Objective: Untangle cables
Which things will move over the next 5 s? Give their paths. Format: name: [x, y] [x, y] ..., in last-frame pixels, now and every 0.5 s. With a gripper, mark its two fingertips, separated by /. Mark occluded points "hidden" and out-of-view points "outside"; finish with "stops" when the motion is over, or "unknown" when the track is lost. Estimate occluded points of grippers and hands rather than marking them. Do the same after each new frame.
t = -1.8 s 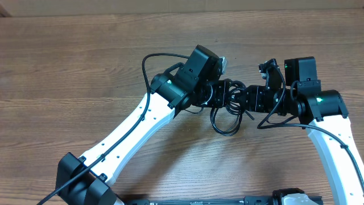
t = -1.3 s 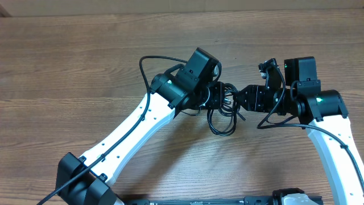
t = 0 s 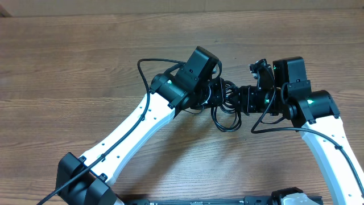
robot's right gripper: [230, 98]/[240, 98] [233, 99]/[240, 99] [233, 99]/[241, 99] [235, 99]/[243, 99] [237, 99]/[242, 100] [238, 100]/[244, 100] [238, 100]/[246, 100] [239, 100]/[245, 100] [234, 101]/[241, 101] [235, 100]/[240, 100] [238, 100]/[239, 100]

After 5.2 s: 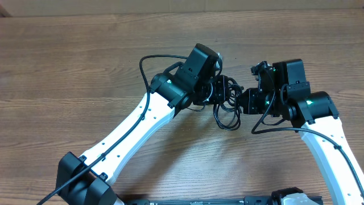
black cable bundle: [229, 102] [231, 103] [230, 104] [227, 105] [221, 108] [227, 104] [233, 103] [235, 101] [238, 98] [241, 99] [237, 103]
robot's left gripper: [230, 94]/[230, 94] [235, 94]/[235, 94] [235, 95]/[235, 95] [222, 98]/[222, 98] [213, 101]/[213, 100] [223, 96]/[224, 96] [231, 95]/[231, 95] [235, 92]/[235, 92] [239, 89]/[239, 89] [242, 90]/[243, 90] [231, 96]/[232, 96]
robot's right gripper: [238, 100]/[239, 100] [238, 100]/[240, 99] [239, 99]/[239, 99] [238, 98]/[238, 98] [245, 97]/[245, 97] [241, 98]/[257, 99] [240, 98]/[250, 100] [243, 98]/[250, 99] [245, 96]/[250, 97] [249, 97]/[250, 98] [247, 100]/[247, 100]

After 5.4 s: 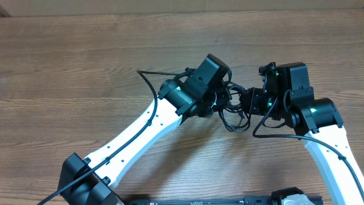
black cable bundle: [234, 106] [229, 111] [224, 115] [219, 117] [205, 116] [213, 108] [219, 106] [224, 104] [228, 104] stops
robot's left gripper: [223, 99]/[223, 99] [216, 102]/[217, 102] [207, 114]/[208, 112] [207, 113]/[208, 113] [191, 113]/[191, 113] [200, 96]/[200, 96] [216, 92]/[216, 92] [226, 92]/[226, 92] [232, 92]/[232, 92] [238, 95]/[238, 95] [240, 97]/[240, 97]
robot's right gripper: [243, 99]/[243, 99] [237, 99]/[237, 99] [232, 102]/[232, 102] [237, 104]/[237, 104] [253, 105]/[253, 105] [240, 99]/[262, 106] [230, 102]/[247, 103] [233, 104]/[244, 104] [237, 104]/[242, 104] [238, 104]/[243, 104] [242, 104]/[242, 104]

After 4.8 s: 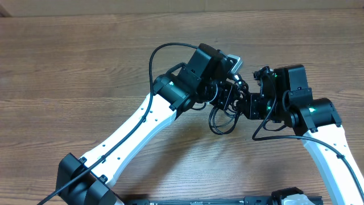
black cable bundle: [230, 105] [230, 105] [226, 106] [222, 106] [218, 107] [212, 110] [218, 109] [223, 109] [226, 109] stops
robot's left gripper: [239, 96]/[239, 96] [240, 97]/[240, 98] [229, 96]/[229, 96] [218, 94]/[219, 94] [213, 94]/[214, 94] [206, 95]/[206, 95] [217, 94]/[217, 94] [223, 97]/[223, 97] [230, 97]/[230, 97] [231, 98]/[231, 98] [233, 97]/[233, 97]
robot's right gripper: [238, 104]/[244, 104] [242, 104]/[242, 104] [241, 103]/[241, 103] [235, 101]/[235, 101] [227, 101]/[227, 101] [224, 102]/[226, 101] [224, 104]/[238, 102] [230, 105]/[241, 104] [234, 105]/[240, 104] stops

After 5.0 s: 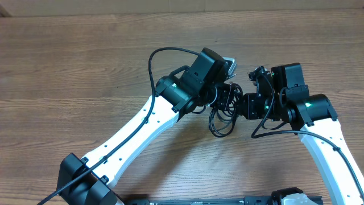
black cable bundle: [227, 109] [228, 108] [228, 107] [223, 107] [220, 106] [219, 106] [219, 107] [220, 106] [223, 104] [228, 105] [230, 106]
robot's left gripper: [233, 97]/[233, 97] [234, 95]/[234, 95] [233, 95]/[233, 95] [221, 94]/[222, 94] [217, 93]/[217, 93] [215, 93]/[215, 93] [214, 94]/[214, 94] [214, 92]/[214, 92] [220, 89]/[220, 89] [228, 91]/[229, 91] [234, 93]/[234, 93]
robot's right gripper: [236, 106]/[240, 105] [240, 107]/[241, 107] [239, 106]/[239, 106] [229, 106]/[229, 106] [222, 107]/[222, 107] [221, 108]/[221, 108] [227, 107]/[227, 107] [244, 108]/[248, 108] [244, 107]/[252, 107] [236, 107]/[245, 106] [237, 106]/[244, 105]

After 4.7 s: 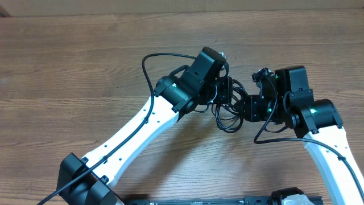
black cable bundle: [230, 105] [230, 106] [229, 106] [227, 106] [223, 107] [218, 108] [215, 108] [217, 107] [223, 105] [228, 105] [227, 106]
robot's left gripper: [231, 92]/[231, 92] [236, 94]/[236, 94] [236, 94]/[236, 94] [236, 93]/[236, 93] [224, 93]/[224, 93] [214, 94]/[214, 94] [210, 93]/[210, 93] [212, 93]/[212, 93] [220, 93]/[220, 93] [228, 93]/[228, 93] [227, 93]/[227, 93]
robot's right gripper: [236, 106]/[245, 106] [237, 105]/[243, 105] [239, 105]/[241, 105] [240, 105]/[240, 105] [232, 105]/[232, 105] [232, 105]/[232, 105] [233, 106]/[233, 106] [232, 110]/[244, 106] [233, 109]/[242, 107] [234, 109]/[240, 108] [237, 108]/[237, 108]

